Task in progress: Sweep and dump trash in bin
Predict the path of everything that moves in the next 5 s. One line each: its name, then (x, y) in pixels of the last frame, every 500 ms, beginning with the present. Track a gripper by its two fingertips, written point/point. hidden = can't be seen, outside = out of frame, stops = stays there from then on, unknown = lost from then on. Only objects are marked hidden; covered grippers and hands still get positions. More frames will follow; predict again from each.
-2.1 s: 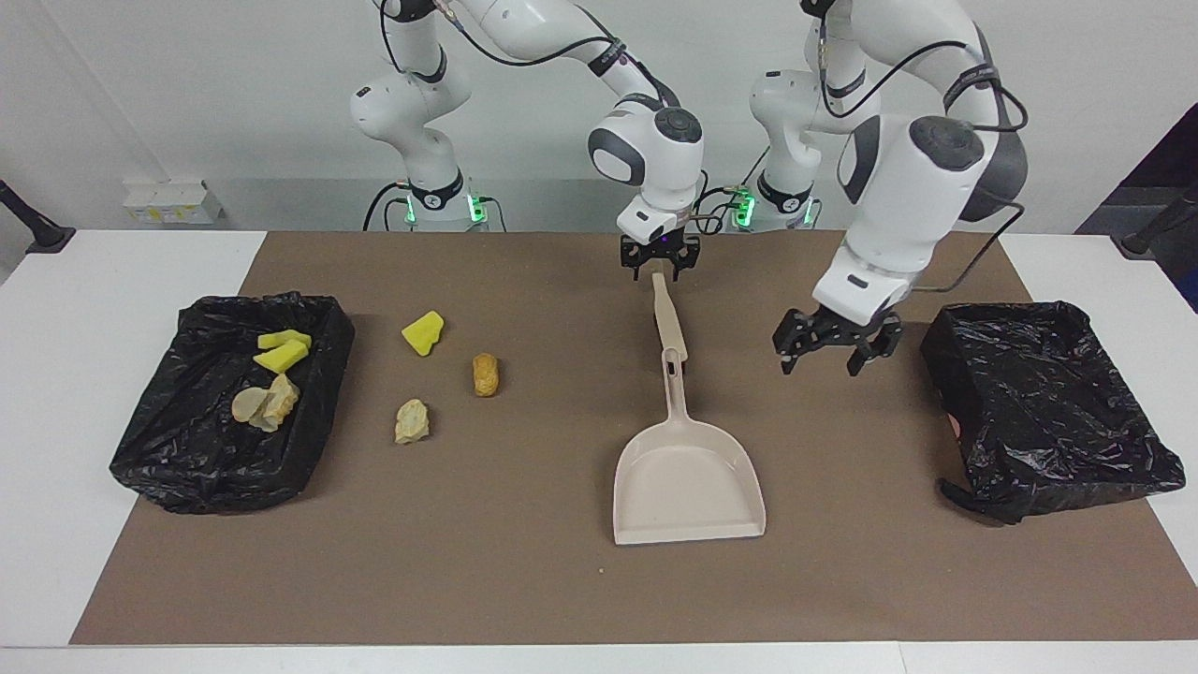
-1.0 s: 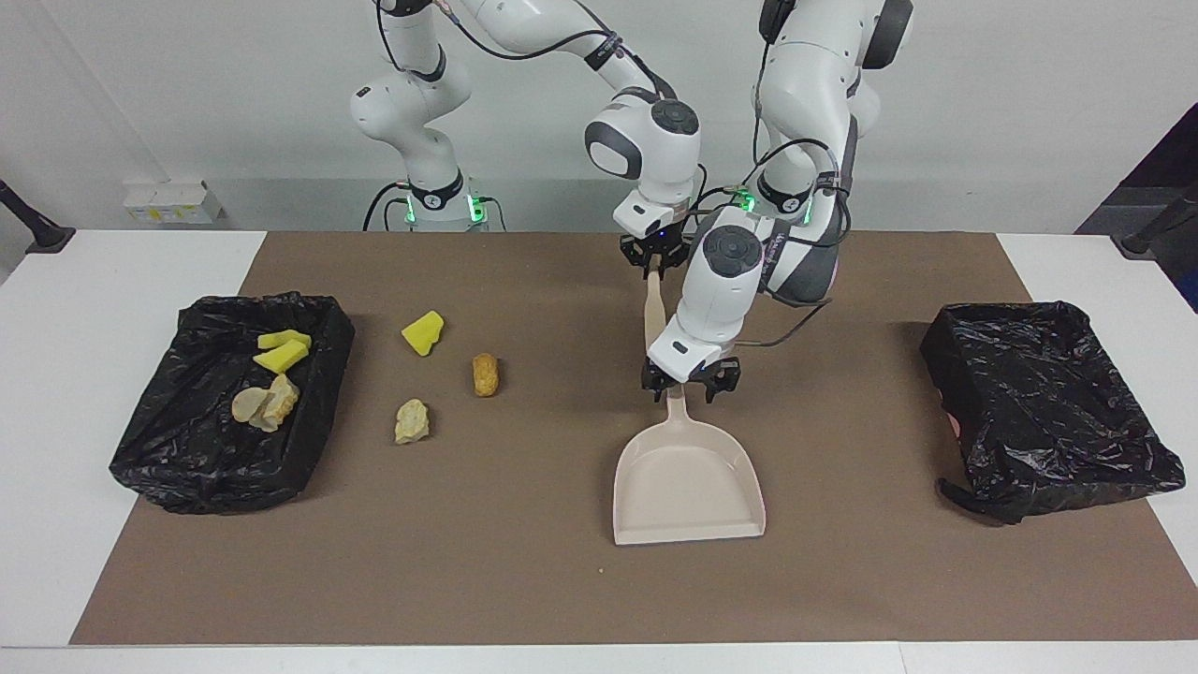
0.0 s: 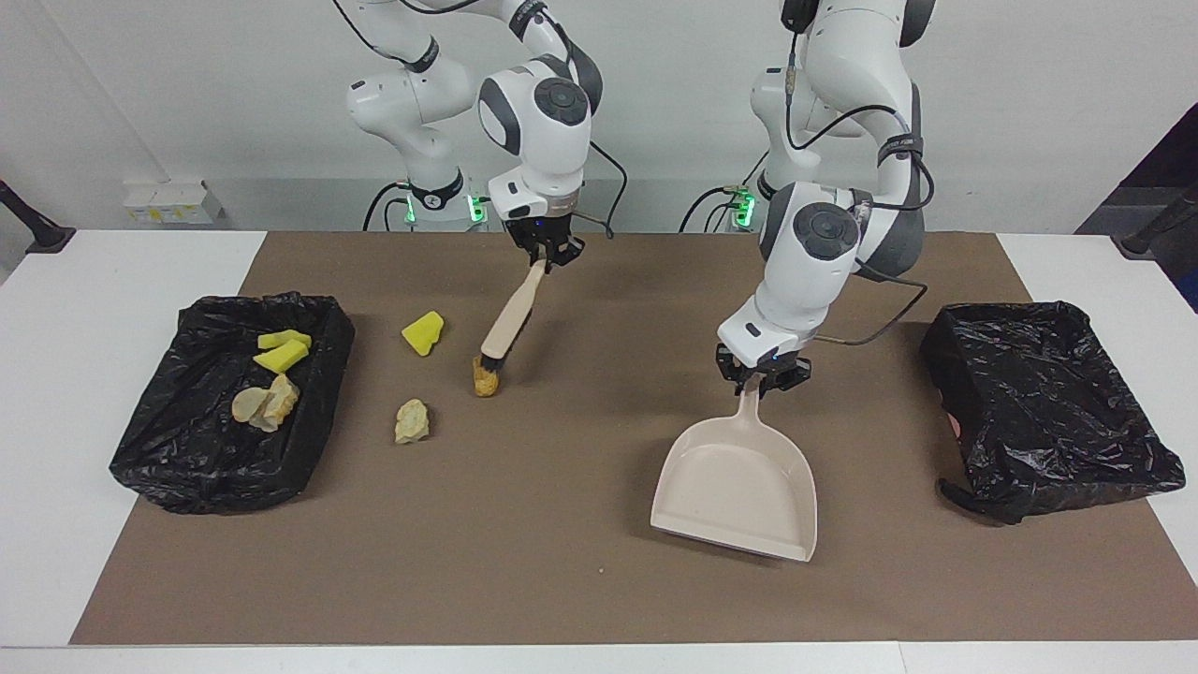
beige dustpan: (737, 481) (745, 461) (714, 415) (669, 379) stops
beige hand brush: (513, 315) (437, 295) (404, 278) (419, 291) (450, 332) (508, 357) (520, 374) (445, 401) (383, 411) (408, 404) (513, 390)
yellow sponge piece: (423, 333) (423, 333) (423, 333) (427, 340) (456, 373) (509, 407) (511, 413) (509, 417) (509, 417) (509, 417) (560, 421)
brown bread roll: (485, 374) (485, 374) (485, 374) (485, 374) (492, 375) (531, 378) (528, 380) (528, 380) (528, 380) (528, 380) (549, 368)
pale pastry piece: (412, 421) (412, 421) (412, 421) (412, 421) (412, 421) (412, 421) (412, 421) (412, 421) (414, 421) (428, 418) (530, 398)
left gripper: (533, 268)/(548, 271) (470, 250)/(483, 255) (440, 237)/(453, 242) (448, 246)/(461, 252) (477, 284)/(490, 290) (528, 300)/(543, 307) (532, 312)/(549, 316) (455, 337)/(472, 341) (383, 346)/(402, 350) (403, 346)/(422, 348) (497, 334)/(515, 334)
right gripper: (739, 389)/(762, 393) (774, 375)/(795, 382) (775, 362)/(789, 371) (741, 342)/(750, 355) stops

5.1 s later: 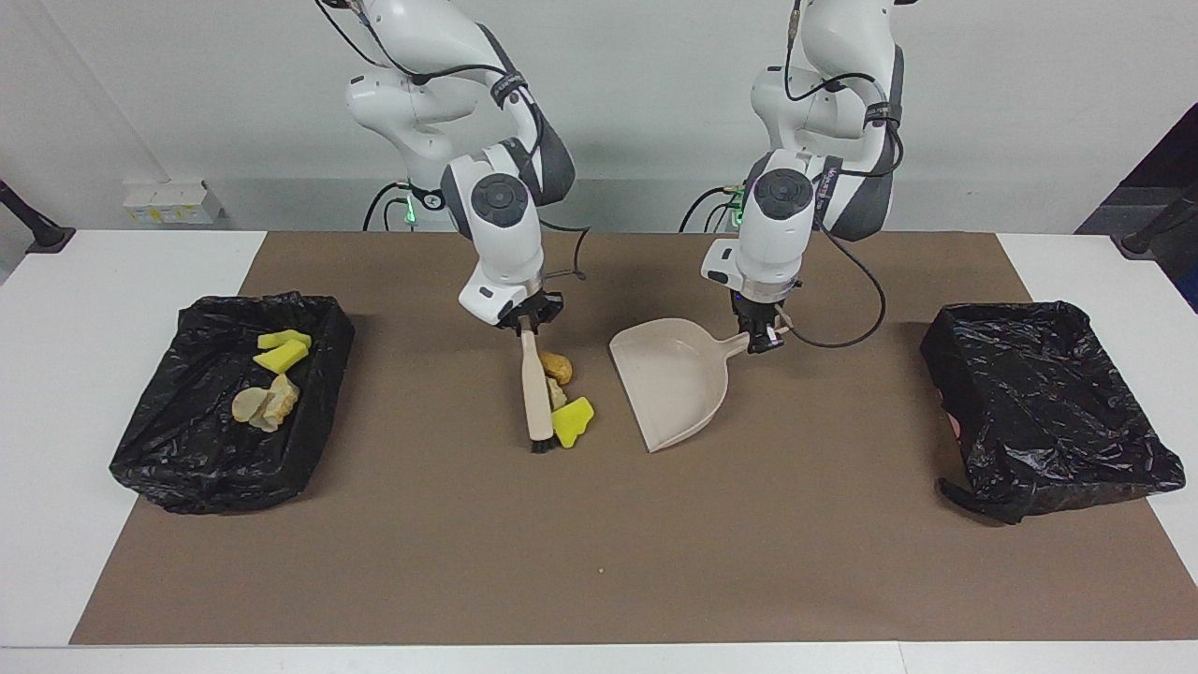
beige dustpan: (672, 376) (672, 376) (672, 376) (672, 375) (672, 374) (672, 374) (685, 384) (703, 399) (764, 429) (869, 441) (999, 417)
beige hand brush: (535, 388) (615, 362) (635, 337) (574, 335) (535, 330) (562, 337) (602, 333) (638, 321) (644, 295) (639, 277) (636, 274)
yellow sponge piece: (571, 421) (669, 392) (690, 388) (689, 386) (689, 386) (689, 386) (704, 394) (727, 405) (789, 429) (887, 435) (1009, 409)
brown bread roll: (554, 365) (567, 356) (567, 356) (567, 356) (567, 356) (591, 357) (628, 366) (667, 377) (724, 415) (818, 439) (947, 426)
pale pastry piece: (552, 393) (630, 373) (668, 353) (673, 349) (674, 348) (674, 348) (685, 357) (700, 370) (748, 398) (834, 412) (953, 393)
left gripper: (517, 331)/(535, 331) (589, 313)/(606, 310) (609, 286)/(626, 284) (572, 282)/(589, 283) (541, 278)/(558, 280) (565, 286)/(582, 288) (598, 283)/(616, 284) (628, 272)/(646, 272) (635, 247)/(652, 247) (628, 234)/(645, 234) (625, 234)/(642, 234)
right gripper: (741, 337)/(751, 352) (741, 339)/(751, 354) (741, 339)/(751, 354) (741, 339)/(751, 354) (741, 339)/(751, 354) (741, 339)/(751, 354) (749, 342)/(760, 355) (761, 345)/(774, 357) (798, 357)/(816, 367) (869, 353)/(892, 357) (975, 326)/(999, 326)

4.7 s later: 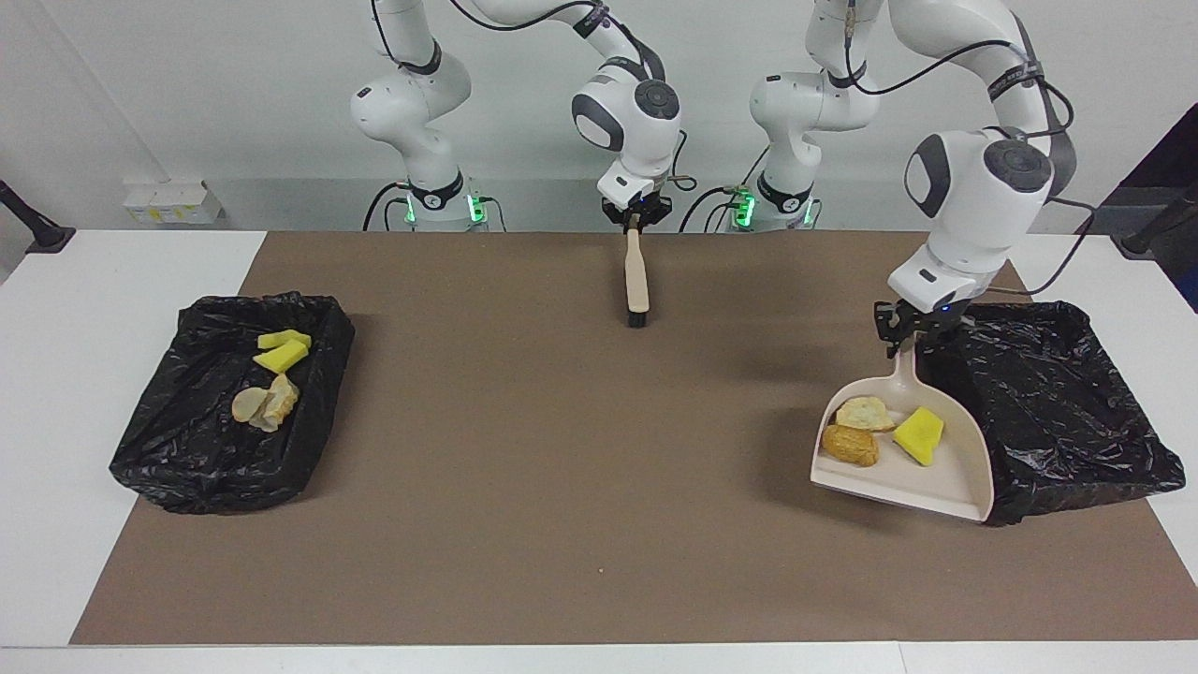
beige dustpan: (904, 442) (1041, 407) (1104, 369) (1107, 359) (1112, 350) (1136, 341) (1111, 363) (1082, 386) (1000, 421) (851, 442) (735, 451)
yellow sponge piece: (919, 434) (1048, 398) (1123, 360) (1123, 361) (1085, 369) (1069, 378) hidden hidden (1060, 365) stops
brown bread roll: (850, 444) (989, 418) (1049, 377) (1033, 371) (1018, 425) (1020, 425) (1020, 425) (1020, 425) hidden (1020, 425) (1020, 425)
pale pastry piece: (863, 414) (991, 384) (1059, 341) (1052, 340) (1015, 386) (1018, 391) hidden hidden hidden (1018, 391) (1018, 391)
left gripper: (625, 232)/(642, 232) (625, 235)/(642, 235) (619, 252)/(654, 252) (561, 309)/(607, 312) (450, 351)/(514, 359) (369, 301)/(441, 312) (358, 279)/(432, 292) (349, 260)/(424, 273) (328, 254)/(401, 267) (324, 250)/(397, 262) (314, 249)/(385, 262)
right gripper: (893, 350)/(917, 352) (1010, 315)/(1035, 315) (1101, 279)/(1127, 282) (1144, 276)/(1167, 284) (1170, 281)/(1189, 294) outside outside (1149, 296)/(1169, 308) (1044, 323)/(1070, 331) (871, 344)/(896, 349) (739, 358)/(762, 360)

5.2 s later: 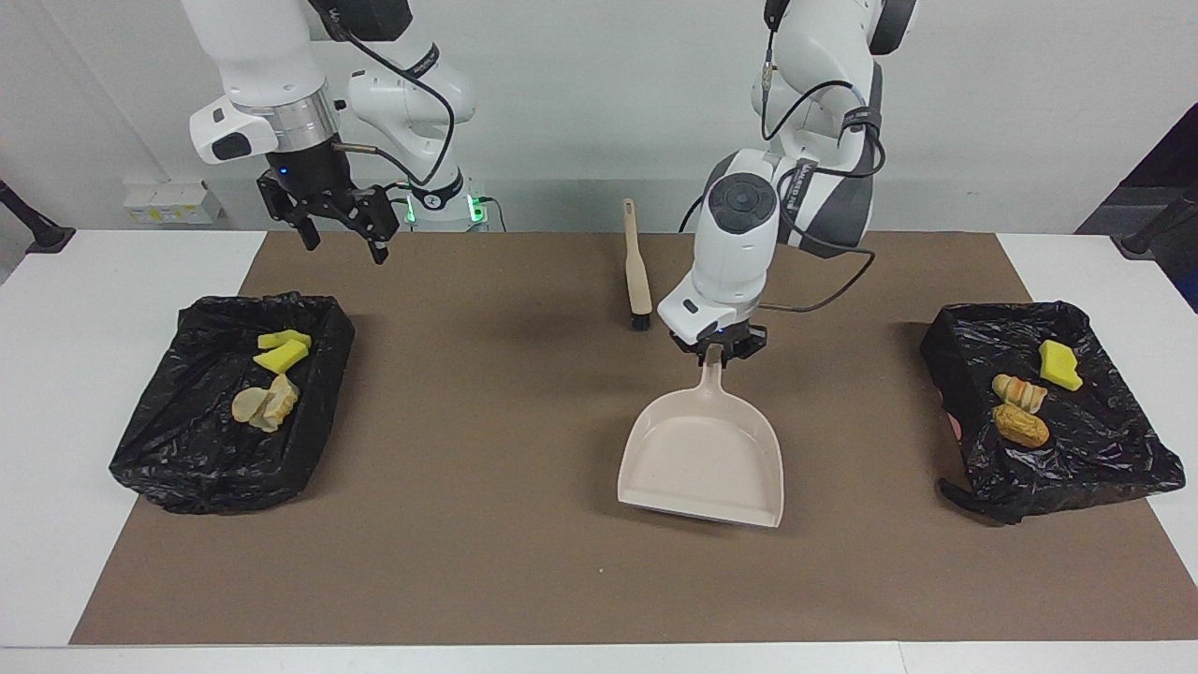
beige dustpan: (702, 453) (660, 444) (648, 425) stops
right gripper: (702, 361)/(724, 363) (657, 363)/(679, 365) (642, 348)/(663, 350) (644, 348)/(668, 350) (643, 352)/(701, 354) (724, 351)/(784, 347) (809, 339)/(872, 334) (891, 320)/(954, 316) (948, 299)/(1013, 295) (964, 263)/(1034, 259) (947, 246)/(1018, 244)

